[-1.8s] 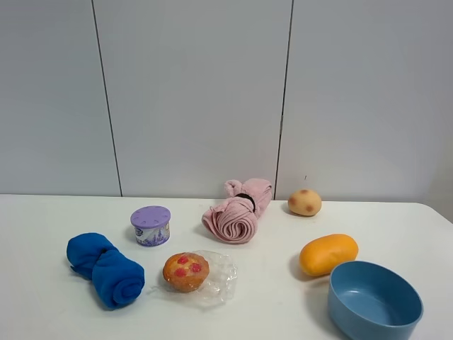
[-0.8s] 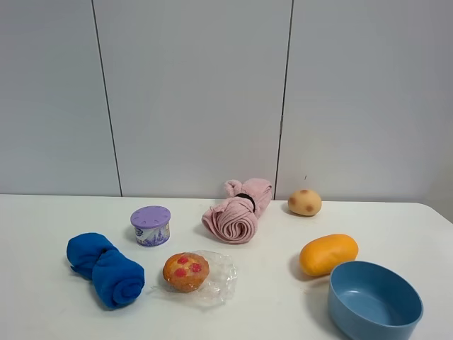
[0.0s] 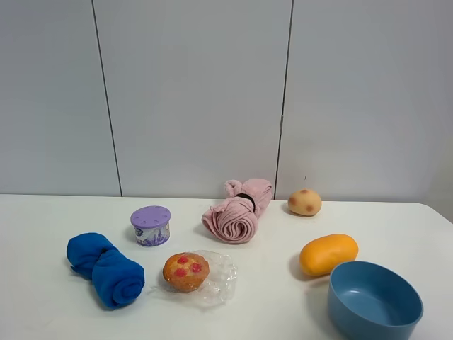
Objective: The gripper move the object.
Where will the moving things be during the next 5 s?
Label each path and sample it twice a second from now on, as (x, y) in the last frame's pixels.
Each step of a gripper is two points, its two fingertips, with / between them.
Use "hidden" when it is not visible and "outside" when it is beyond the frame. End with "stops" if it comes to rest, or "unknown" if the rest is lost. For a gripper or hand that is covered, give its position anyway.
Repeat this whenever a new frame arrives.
black robot gripper: outside outside (394, 188)/(379, 183) (352, 199)/(340, 191) (329, 197)/(319, 190) (311, 210)/(302, 201) (305, 214)/(297, 205) (302, 216)/(296, 206) (299, 217)/(294, 206) (298, 216)/(296, 204) (300, 210)/(303, 196)

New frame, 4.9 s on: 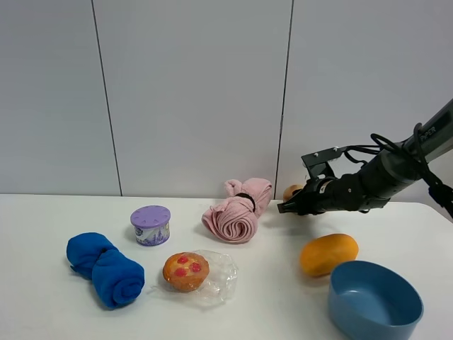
tan spotted potato: (299, 198) (306, 183) (322, 153) (317, 131) (279, 169) (253, 233) (256, 262) (265, 265) (274, 276) (281, 286) (282, 286)
black robot gripper: (299, 213)/(302, 199) (304, 193)/(311, 182) (317, 161)/(329, 151) (309, 140)/(327, 128) (273, 179)/(290, 164) (249, 243)/(262, 226) (252, 270)/(263, 252) (261, 274)/(275, 250) (262, 280)/(291, 246) (264, 281)/(305, 240) (264, 235)/(312, 199)

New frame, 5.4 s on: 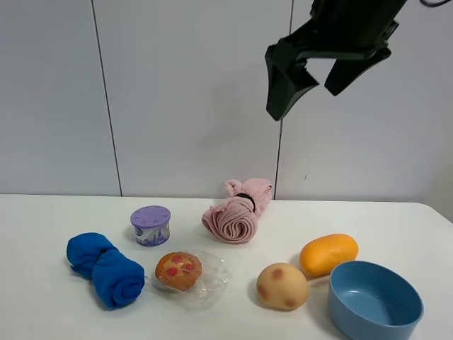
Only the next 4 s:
black robot gripper: (277, 120)/(334, 95) (305, 101)/(368, 76) (334, 94)/(401, 67) outside outside outside outside outside outside

